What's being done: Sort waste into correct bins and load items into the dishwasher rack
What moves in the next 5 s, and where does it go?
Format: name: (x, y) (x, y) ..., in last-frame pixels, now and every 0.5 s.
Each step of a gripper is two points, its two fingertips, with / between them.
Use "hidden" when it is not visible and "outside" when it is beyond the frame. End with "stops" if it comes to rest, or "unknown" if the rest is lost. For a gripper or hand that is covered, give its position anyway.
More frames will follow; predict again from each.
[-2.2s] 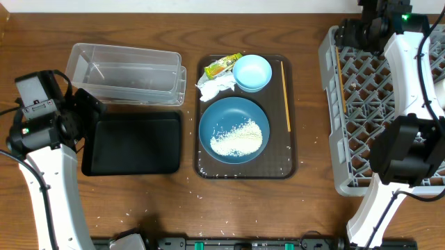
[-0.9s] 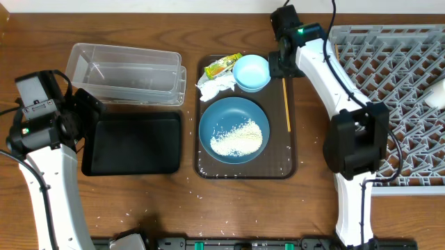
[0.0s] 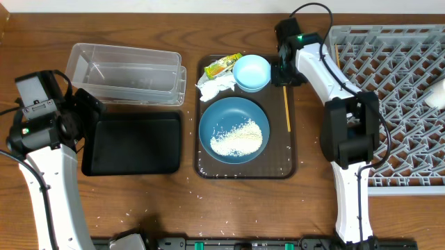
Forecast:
wooden chopstick: (286, 97) (294, 90) (320, 71) (340, 60) (350, 64) (346, 72) (341, 81) stops
left gripper: (104, 106)/(97, 117) (104, 106)/(97, 117) (104, 106)/(97, 117) (104, 106)/(97, 117) (104, 106)/(97, 117) (104, 106)/(97, 117) (104, 106)/(97, 117) (104, 106)/(97, 117) (104, 106)/(97, 117) (104, 106)/(97, 117) (117, 106)/(109, 118)
right gripper: (279, 81)/(289, 80) (291, 77)/(296, 77) (319, 59)/(323, 60) (340, 50)/(344, 51) (344, 54)/(349, 55) (312, 56)/(323, 57) (280, 57)/(296, 58) (218, 97)/(236, 90) (283, 61)/(300, 63) (326, 51)/(342, 55) (333, 50)/(350, 54)

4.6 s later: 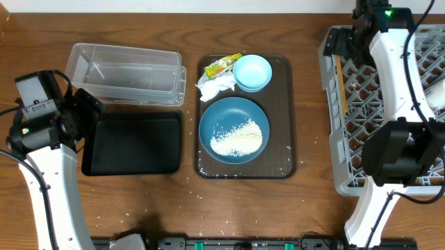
dark blue plate: (234, 130) (234, 130) (234, 130) (234, 130) (234, 130) (234, 130) (234, 130) (234, 128) (235, 122) (227, 118) (202, 112)
pile of white rice: (237, 140) (237, 140) (237, 140) (237, 140) (237, 140) (237, 140) (237, 140) (236, 138) (238, 133) (230, 127) (202, 124)
left gripper: (104, 106)/(97, 117) (120, 106)/(112, 118) (224, 107)/(222, 123) (271, 115)/(266, 133) (268, 115)/(269, 122) (266, 114)/(272, 112) (265, 113)/(271, 108) (265, 112)/(270, 107) (265, 106)/(270, 102) (256, 98)/(261, 94) (224, 88)/(229, 85)

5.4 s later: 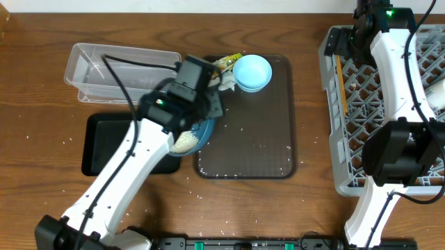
dark blue plate: (182, 122) (174, 126) (165, 126) (157, 124) (148, 123) (142, 121) (135, 119) (131, 119) (131, 121) (185, 129) (253, 139)
pile of white rice: (181, 138) (170, 139) (159, 138) (149, 144) (140, 149) (140, 149) (143, 148) stops
left gripper: (197, 98)/(202, 95) (186, 101)/(191, 97) (175, 99)/(180, 97) (158, 99)/(161, 96) (140, 99)/(142, 95) (128, 97)/(129, 94) (118, 96)/(118, 93) (114, 97)/(115, 93) (115, 98)/(115, 95) (165, 109)/(164, 108) (228, 121)/(226, 124)

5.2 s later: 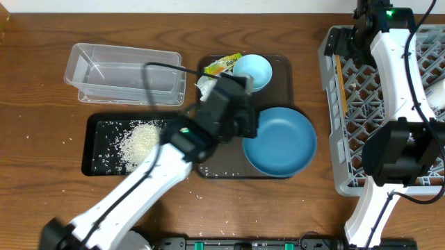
dark blue plate: (280, 142) (283, 144) (284, 145) (284, 145) (284, 145) (285, 145) (287, 145) (289, 140) (290, 117) (291, 94) (343, 50)
left gripper: (253, 126)/(250, 131) (212, 103)/(210, 116) (154, 103)/(148, 116) (122, 109)/(114, 120) (117, 108)/(109, 119) stops
right gripper: (333, 50)/(350, 54) (333, 50)/(350, 54) (328, 51)/(353, 59) (294, 72)/(324, 79) (243, 106)/(272, 107) (227, 133)/(254, 135) (242, 145)/(258, 146) (252, 141)/(257, 142) (254, 113)/(260, 113) (257, 84)/(263, 84) (321, 36)/(325, 38)

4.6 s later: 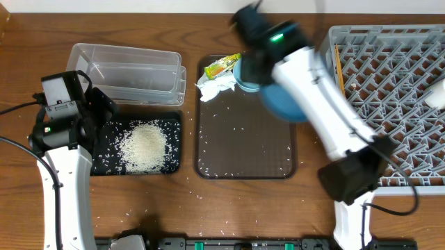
dark blue plate: (291, 89) (356, 40) (357, 23) (362, 28) (372, 34) (381, 48) (385, 62) (388, 76) stops
right gripper: (258, 78)/(264, 78) (337, 25)/(340, 28) (343, 12)/(344, 16) (347, 20)/(349, 23) (358, 28)/(359, 31) (368, 42)/(369, 46) (370, 40)/(372, 48) (371, 34)/(372, 47) (286, 44)/(293, 57) (237, 76)/(254, 79) (235, 87)/(248, 87)

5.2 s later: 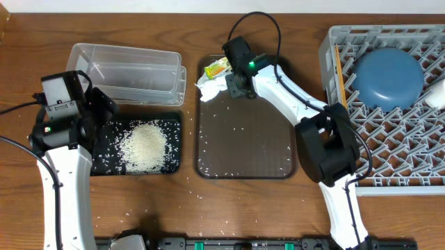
small light blue bowl: hidden (269, 97) (316, 87) (359, 82) (377, 95) (373, 105) (374, 110) (379, 114) (386, 117) (388, 131) (389, 140)
right gripper: (238, 90)/(248, 89) (250, 101)/(254, 99) (295, 87)/(300, 87) (338, 78)/(342, 80) (364, 87)/(365, 90) (367, 97)/(367, 101) (369, 102)/(369, 106) (373, 108)/(373, 112) (389, 116)/(386, 122) (406, 120)/(402, 126) (403, 118)/(400, 125)

